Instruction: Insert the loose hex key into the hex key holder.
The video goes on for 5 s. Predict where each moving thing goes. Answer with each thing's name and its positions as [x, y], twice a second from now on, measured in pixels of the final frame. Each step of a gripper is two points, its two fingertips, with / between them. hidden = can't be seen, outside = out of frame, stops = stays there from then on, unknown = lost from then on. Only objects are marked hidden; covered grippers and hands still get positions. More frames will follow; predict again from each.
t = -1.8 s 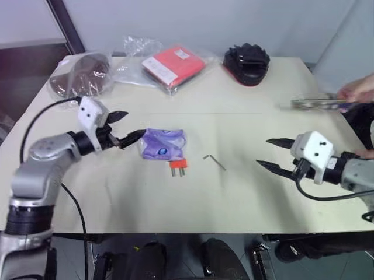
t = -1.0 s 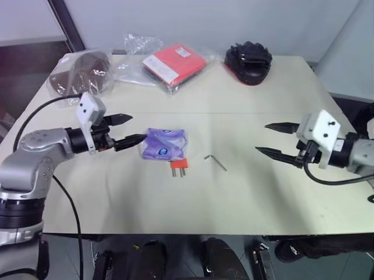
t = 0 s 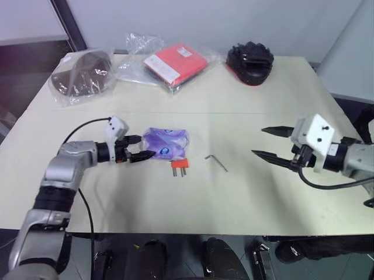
purple plastic pouch: [164, 144] [162, 141] [143, 128] [61, 123] [36, 130] [38, 130] [33, 135] stops
left gripper: [143, 138]/[156, 153] [148, 142]/[155, 150] [135, 136]/[137, 137] [59, 134]/[61, 135] [36, 141]/[39, 142] [20, 127]/[39, 125] [51, 85]/[79, 86] [129, 125]/[146, 139] [138, 134]/[152, 150] [142, 138]/[155, 156] [142, 139]/[155, 157]
right gripper: [261, 129]/[251, 150] [261, 130]/[250, 151] [257, 132]/[246, 153] [245, 133]/[236, 153] [244, 135]/[235, 155] [245, 136]/[236, 155] [246, 136]/[237, 155] [247, 136]/[238, 155] [227, 145]/[216, 159] [220, 151]/[209, 163] [217, 156]/[211, 161]

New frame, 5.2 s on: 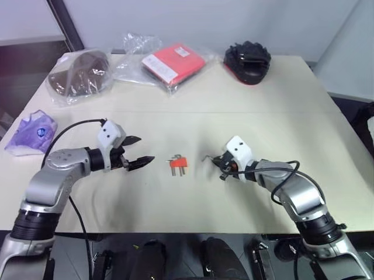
orange hex key holder: [178, 164] [178, 164] [178, 164] [178, 164] [178, 164] [174, 165] [171, 166] [169, 164] [175, 151] [178, 119] [173, 119]
left gripper: [141, 139]/[155, 157] [143, 138]/[157, 157] [145, 139]/[158, 157] [146, 138]/[159, 156] [144, 139]/[157, 158] [142, 140]/[156, 159] [141, 140]/[155, 158] [142, 138]/[156, 157] [146, 130]/[160, 149] [164, 112]/[175, 131] [175, 110]/[185, 131]
right gripper: [214, 158]/[212, 160] [218, 152]/[210, 159] [226, 151]/[212, 165] [207, 150]/[200, 171] [193, 147]/[189, 171] [184, 148]/[181, 172] [178, 151]/[174, 174] [175, 156]/[172, 171] [182, 144]/[180, 154] [185, 111]/[187, 122] [180, 110]/[184, 121]

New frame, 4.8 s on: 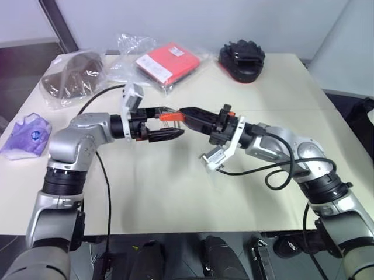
orange hex key holder: [172, 118] [174, 121] [177, 120] [179, 118] [177, 116] [171, 116] [168, 118] [168, 117] [169, 115] [171, 110] [173, 103]
silver hex key: [211, 160] [211, 160] [211, 160] [211, 160] [211, 160] [211, 160] [211, 160] [211, 159] [218, 125] [217, 74] [198, 55]
left gripper: [175, 110]/[185, 131] [176, 109]/[185, 132] [178, 112]/[184, 125] [179, 116]/[184, 121] [177, 113]/[182, 118] [172, 113]/[177, 118] [169, 116]/[174, 120] [170, 115]/[174, 120] [170, 113]/[175, 118] [172, 107]/[176, 112] [175, 101]/[179, 106]
right gripper: [179, 109]/[183, 120] [181, 112]/[185, 123] [184, 110]/[187, 122] [186, 108]/[189, 121] [193, 106]/[193, 127] [206, 131]/[199, 154] [217, 148]/[205, 166] [212, 151]/[205, 158] [216, 115]/[214, 117] [219, 60]/[216, 62] [201, 39]/[198, 41]

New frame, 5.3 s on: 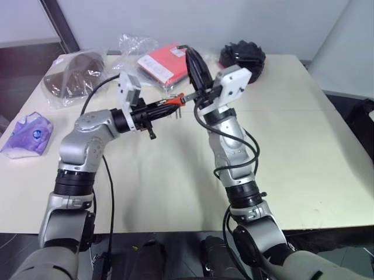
orange hex key holder: [174, 103] [178, 103] [178, 102] [178, 101] [180, 100] [178, 97] [177, 95] [187, 112] [202, 141] [206, 157] [204, 159]
silver hex key: [188, 64] [176, 70] [178, 74] [180, 74] [182, 75] [183, 85] [183, 93] [192, 111] [208, 141] [210, 158] [206, 159]
left gripper: [175, 101]/[180, 106] [178, 101]/[183, 106] [179, 100]/[183, 105] [179, 98]/[184, 103] [180, 98]/[184, 102] [178, 94]/[183, 100] [177, 92]/[182, 98] [187, 110]/[192, 114] [204, 139]/[208, 142] [203, 153]/[210, 155] [189, 148]/[202, 153]
right gripper: [191, 47]/[187, 50] [177, 52]/[174, 55] [179, 57]/[176, 59] [181, 56]/[178, 59] [183, 58]/[179, 60] [186, 69]/[182, 71] [194, 78]/[182, 84] [218, 92]/[200, 101] [250, 115]/[232, 123] [262, 125]/[244, 134] [259, 127]/[241, 136]

